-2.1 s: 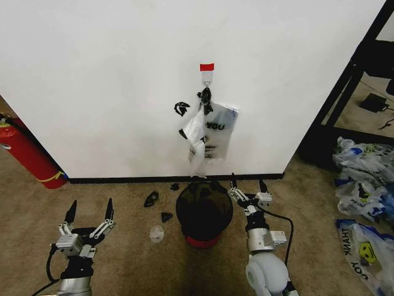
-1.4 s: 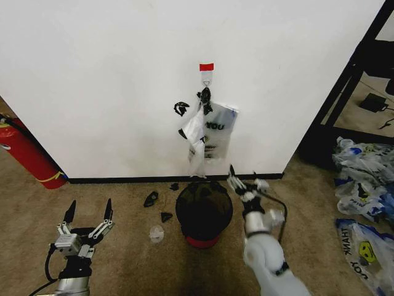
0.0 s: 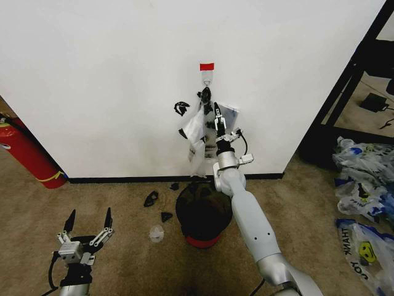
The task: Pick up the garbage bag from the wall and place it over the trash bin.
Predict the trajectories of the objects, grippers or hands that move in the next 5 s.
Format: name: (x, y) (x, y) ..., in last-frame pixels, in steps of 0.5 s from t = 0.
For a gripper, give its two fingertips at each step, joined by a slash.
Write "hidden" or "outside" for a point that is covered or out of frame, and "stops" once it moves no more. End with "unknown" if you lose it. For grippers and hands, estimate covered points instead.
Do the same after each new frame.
translucent plastic bag with blue handles: (199, 137) (199, 137) (199, 137) (199, 137) (199, 137) (200, 136) (201, 136) (203, 139) (206, 144) (209, 148) (210, 149)
robot's right gripper: (217, 114)/(217, 104) (212, 116)/(211, 106) (210, 112)/(209, 107) (208, 109)/(207, 107) (208, 109)/(207, 106) (210, 106)/(210, 106) (203, 121)/(203, 121) (214, 144)/(214, 144) (220, 168)/(219, 168) (225, 188)/(225, 188) (228, 202)/(228, 202)

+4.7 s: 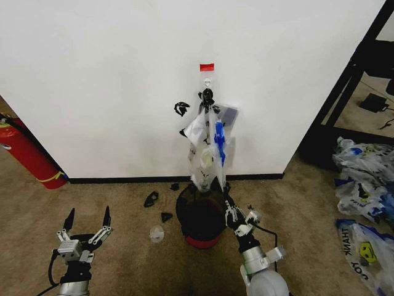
robot's left gripper: (74, 210)/(106, 207) (74, 208)/(105, 205) (86, 187)/(116, 188) (149, 142)/(172, 148) (151, 155)/(173, 159) (133, 158)/(158, 161) (136, 161)/(162, 164) (145, 156)/(171, 161) (194, 145)/(219, 149) (229, 138)/(255, 146) (223, 133)/(244, 140)
robot's right gripper: (225, 193)/(225, 193) (229, 206)/(229, 206) (234, 177)/(234, 177) (215, 171)/(215, 171) (223, 179)/(217, 182) (233, 174)/(223, 195) (260, 137)/(241, 152) (261, 126)/(245, 141) (309, 113)/(281, 116) (345, 119)/(314, 118) (343, 120)/(313, 118)

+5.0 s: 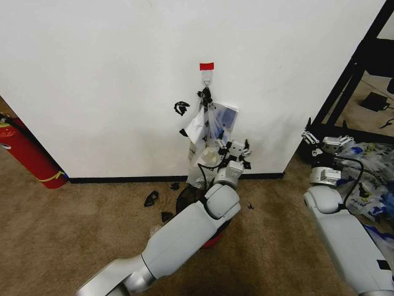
translucent plastic bag with blue handles: (210, 147) (206, 147) (203, 146) (202, 147) (201, 146) (199, 144) (198, 142) (199, 142) (200, 143) stops
robot's left gripper: (223, 133)/(244, 140) (212, 132)/(225, 135) (207, 135)/(208, 135) (212, 135)/(218, 136) (209, 137)/(226, 141) (197, 135)/(214, 139) (198, 133)/(205, 135) (197, 132)/(197, 132) (199, 133)/(199, 133) (195, 137)/(195, 137) (191, 136)/(191, 136)
robot's right gripper: (343, 120)/(313, 118) (339, 123)/(308, 122) (331, 122)/(302, 121) (327, 124)/(298, 123) (325, 125)/(296, 125) (325, 126)/(296, 125) (324, 126)/(295, 126) (301, 128)/(276, 130) (262, 127)/(247, 137) (230, 126)/(217, 140) (213, 134)/(204, 154)

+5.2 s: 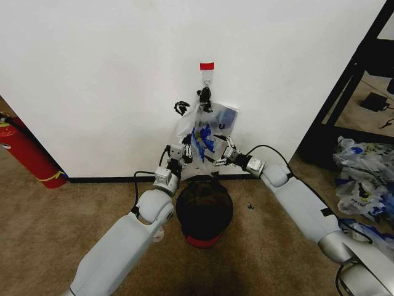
translucent plastic bag with blue handles: (200, 145) (201, 144) (202, 142) (204, 141) (209, 143) (210, 144) (213, 144) (213, 144) (214, 144) stops
robot's left gripper: (190, 135)/(190, 135) (190, 136)/(190, 136) (188, 137)/(188, 137) (176, 140)/(179, 140) (174, 136)/(193, 142) (194, 142)/(217, 153) (191, 137)/(204, 148) (203, 143)/(219, 155) (208, 151)/(215, 157) (201, 150)/(209, 157) (201, 150)/(201, 150)
robot's right gripper: (215, 136)/(205, 153) (213, 135)/(208, 142) (221, 128)/(221, 128) (222, 131)/(222, 131) (222, 133)/(222, 133) (228, 134)/(228, 134) (232, 133)/(232, 133) (229, 134)/(229, 134) (233, 133)/(233, 133) (237, 132)/(237, 132) (241, 132)/(241, 132)

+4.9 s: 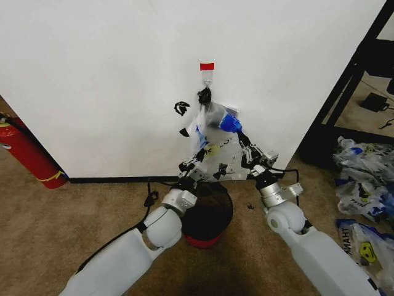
translucent plastic bag with blue handles: (217, 144) (216, 148) (216, 152) (213, 169) (210, 191) (206, 212) (206, 215) (208, 214) (203, 218) (208, 217) (212, 217)
robot's left gripper: (203, 150)/(203, 150) (190, 151)/(190, 151) (178, 163)/(179, 163) (168, 167)/(168, 167) (167, 194)/(168, 194) (167, 217)/(167, 217) (167, 225)/(167, 225) (163, 223)/(163, 223) (159, 230)/(162, 231) (146, 219)/(164, 230) (154, 191)/(176, 205)
robot's right gripper: (240, 132)/(240, 132) (249, 135)/(249, 135) (251, 168)/(251, 168) (256, 185)/(256, 185) (254, 197)/(254, 197) (247, 225)/(247, 225) (248, 234)/(248, 234) (252, 222)/(252, 222) (247, 218)/(244, 219) (269, 214)/(255, 226) (278, 214)/(260, 228)

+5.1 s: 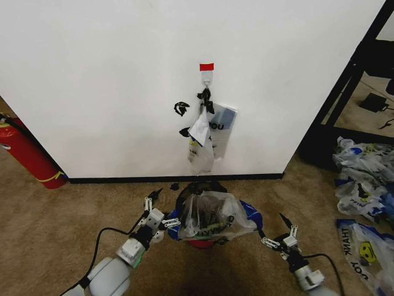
translucent plastic bag with blue handles: (212, 218) (220, 221) (214, 220) (214, 217) (214, 218) (214, 218) (214, 218) (214, 218) (214, 218) (205, 215) (202, 214)
black and red trash bin: (204, 213) (204, 213) (204, 213) (204, 213) (204, 213) (204, 213) (204, 213) (204, 213) (204, 213) (195, 215) (192, 219)
robot's left gripper: (161, 190)/(182, 205) (168, 179)/(187, 195) (169, 182)/(188, 198) (163, 176)/(183, 191) (165, 180)/(184, 195) (173, 165)/(192, 180) (184, 179)/(201, 190) (184, 180)/(198, 188) (185, 191)/(190, 193) (172, 201)/(173, 201) (167, 222)/(168, 221)
robot's right gripper: (279, 214)/(259, 224) (292, 233)/(270, 224) (275, 212)/(253, 216) (270, 198)/(255, 218) (274, 216)/(271, 241) (271, 203)/(264, 230) (280, 186)/(260, 207) (278, 194)/(259, 214) (273, 194)/(254, 215) (269, 193)/(250, 213) (259, 192)/(242, 212)

